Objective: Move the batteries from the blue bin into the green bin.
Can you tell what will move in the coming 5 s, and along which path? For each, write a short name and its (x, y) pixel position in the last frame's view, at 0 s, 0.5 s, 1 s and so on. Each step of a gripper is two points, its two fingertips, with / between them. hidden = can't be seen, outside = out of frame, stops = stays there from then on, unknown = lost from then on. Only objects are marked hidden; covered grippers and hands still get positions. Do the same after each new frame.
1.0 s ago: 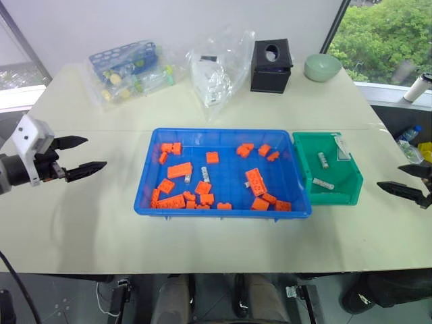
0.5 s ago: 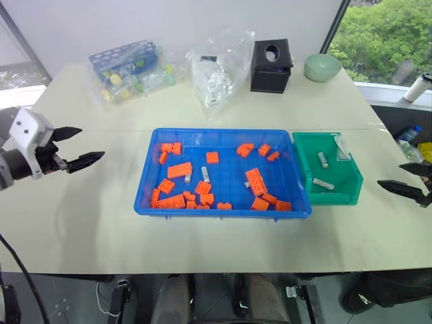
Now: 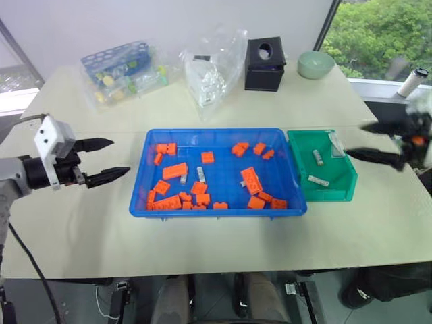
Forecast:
white battery: (186, 176) (186, 176) (186, 176) hidden hidden hidden hidden hidden (308, 167) stops
white battery: (203, 174) (203, 174) (203, 174) (203, 174) (203, 174) (203, 174) (203, 174) (203, 174) (200, 175) hidden (317, 169)
left gripper: (114, 142)/(131, 168) (125, 158)/(137, 189) (113, 160)/(128, 190) (114, 157)/(129, 185) (121, 148)/(136, 176) (139, 148)/(151, 177) (156, 147)/(166, 178) (164, 148)/(173, 180) (164, 148)/(173, 181) (173, 150)/(180, 183) (182, 150)/(188, 183)
right gripper: (359, 128)/(344, 151) (200, 131)/(196, 160) (180, 163)/(170, 178) (178, 167)/(174, 174) (181, 158)/(174, 166) (197, 150)/(186, 164) (214, 142)/(198, 162) (207, 146)/(192, 171) (200, 166)/(193, 177) (241, 126)/(236, 129) (324, 144)/(305, 153)

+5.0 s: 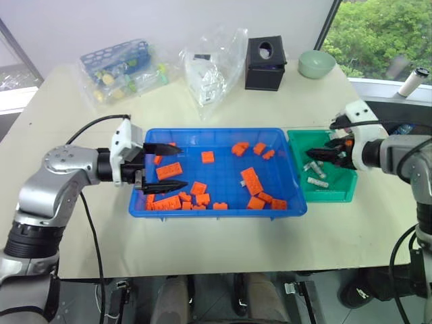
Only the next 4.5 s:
white battery: (317, 169) hidden (317, 174) hidden hidden (317, 174) hidden hidden (317, 174) (322, 181)
white battery: (251, 181) (251, 181) (251, 181) (251, 180) (252, 179) (248, 179) (250, 180) (268, 177) (335, 152) (327, 171)
long orange brick: (254, 182) (254, 182) (254, 182) (236, 171) (206, 153) (190, 157) (190, 157) (190, 157) (190, 157) (194, 157)
square orange brick: (258, 204) (258, 204) (258, 204) (263, 204) (271, 204) (273, 204) (273, 204) (273, 204) (273, 204) (276, 205)
left gripper: (182, 150)/(188, 183) (184, 148)/(190, 182) (185, 148)/(190, 181) (186, 144)/(192, 177) (187, 142)/(193, 175) (188, 140)/(194, 173) (188, 140)/(194, 173) (188, 140)/(194, 175) (190, 143)/(195, 176) (164, 136)/(169, 166)
right gripper: (324, 144)/(305, 153) (273, 157)/(252, 169) (259, 163)/(240, 185) (236, 162)/(224, 181) (207, 144)/(199, 161) (240, 147)/(239, 169) (240, 168)/(244, 188) (239, 168)/(238, 175) (321, 138)/(315, 142) (374, 138)/(352, 157)

